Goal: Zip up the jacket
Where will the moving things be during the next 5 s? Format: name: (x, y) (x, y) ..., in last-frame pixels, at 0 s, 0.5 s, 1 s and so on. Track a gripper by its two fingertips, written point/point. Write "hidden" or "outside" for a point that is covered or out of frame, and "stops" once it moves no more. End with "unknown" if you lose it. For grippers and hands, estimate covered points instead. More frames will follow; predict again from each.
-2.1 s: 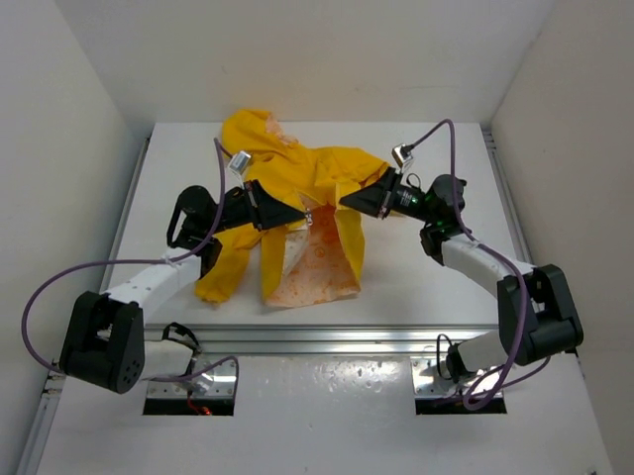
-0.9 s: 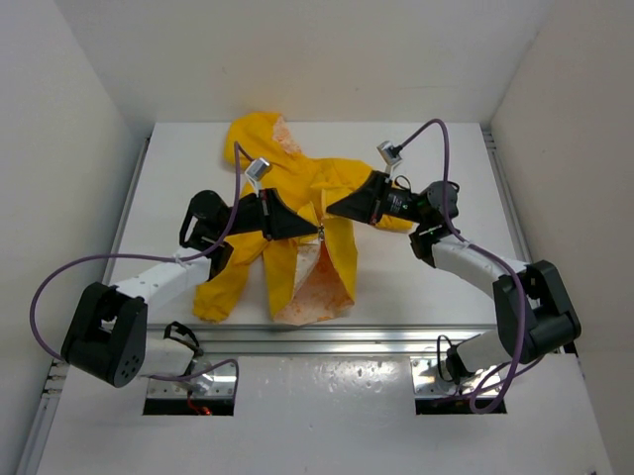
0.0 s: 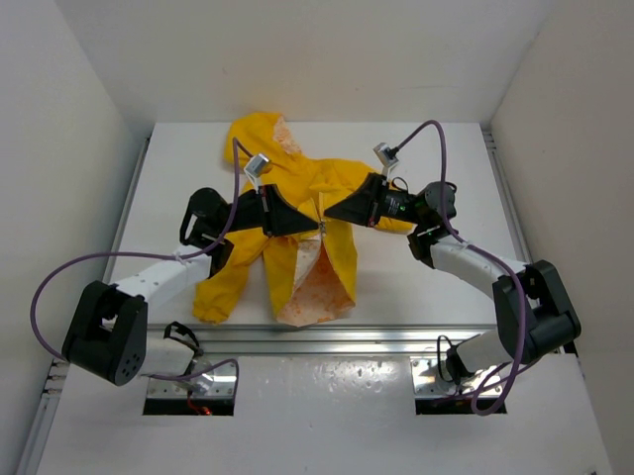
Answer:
robot's left gripper: (319, 224)/(319, 224) (311, 214)/(311, 214) (316, 222)/(316, 222) (318, 224)/(318, 224) (316, 219)/(316, 219) (313, 214)/(313, 214) (309, 207)/(309, 207) (308, 212)/(308, 212) (312, 203)/(312, 203) stops
robot's right gripper: (325, 210)/(325, 210) (325, 212)/(325, 212) (326, 208)/(326, 208) (325, 207)/(325, 207) (325, 209)/(325, 209) (325, 209)/(325, 209) (325, 204)/(325, 204) (328, 188)/(328, 188) (324, 194)/(324, 194) (323, 193)/(323, 194) (323, 186)/(323, 186)

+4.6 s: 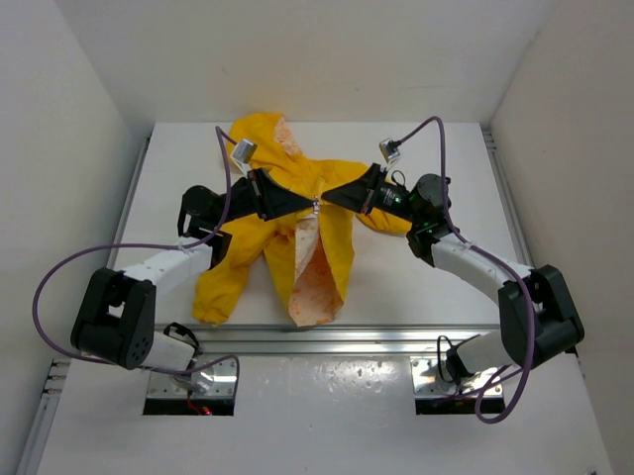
robot's left gripper: (313, 201)/(313, 201) (312, 201)/(312, 201) (312, 200)/(312, 200) (310, 199)/(310, 199) (307, 197)/(307, 197) (304, 195)/(304, 195) (302, 193)/(302, 193) (302, 198)/(302, 198) (297, 188)/(297, 189) (277, 180)/(286, 194) (289, 217)/(294, 237)
robot's right gripper: (323, 193)/(323, 193) (323, 185)/(323, 185) (322, 184)/(322, 184) (319, 185)/(319, 185) (317, 187)/(317, 187) (314, 191)/(314, 191) (313, 196)/(313, 196) (312, 205)/(312, 205) (312, 222)/(312, 222) stops

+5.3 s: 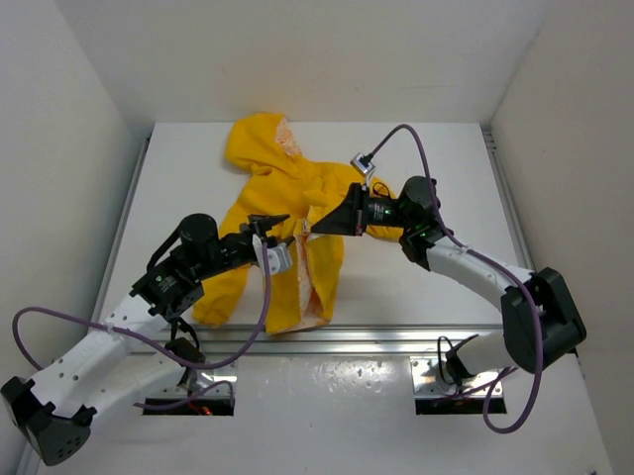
robot's left gripper: (291, 217)/(296, 236) (293, 219)/(298, 239) (305, 224)/(309, 243) (308, 217)/(311, 229) stops

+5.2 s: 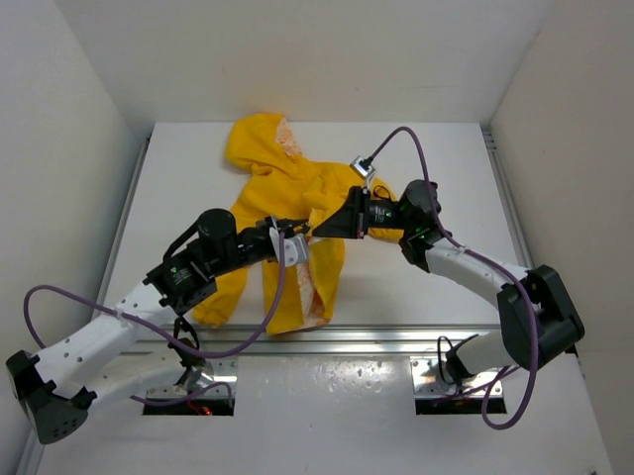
robot's left gripper: (309, 220)/(310, 226) (310, 224)/(310, 224) (314, 216)/(314, 216) (294, 194)/(294, 194) (298, 192)/(298, 192) (297, 192)/(297, 192) (300, 194)/(300, 194) (300, 196)/(300, 196) (302, 199)/(302, 199) (321, 212)/(321, 212) (323, 207)/(323, 207)
robot's right gripper: (313, 231)/(313, 231) (313, 232)/(313, 232) (314, 231)/(314, 231) (341, 230)/(343, 225) (304, 215)/(307, 222) (306, 196)/(308, 204) (308, 190)/(309, 196) (305, 189)/(306, 192) (312, 200)/(312, 200) (332, 215)/(332, 215) (350, 232)/(350, 232)

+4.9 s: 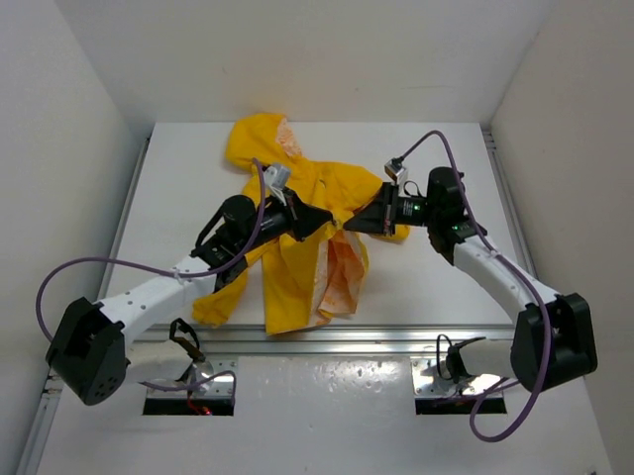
robot's left gripper: (329, 212)/(329, 212) (310, 204)/(310, 204) (308, 191)/(308, 191) (308, 194)/(308, 194) (309, 196)/(309, 196) (319, 202)/(319, 202) (320, 210)/(320, 210) (277, 179)/(277, 179) (239, 137)/(239, 137) (234, 109)/(234, 109) (182, 95)/(218, 102)
robot's right gripper: (345, 225)/(345, 225) (344, 225)/(345, 231) (307, 225)/(313, 234) (313, 215)/(322, 224) (310, 210)/(313, 213) (326, 215)/(326, 215) (355, 227)/(355, 227) (381, 244)/(381, 244) (410, 246)/(411, 246) (416, 228)/(416, 227) (409, 197)/(446, 187)

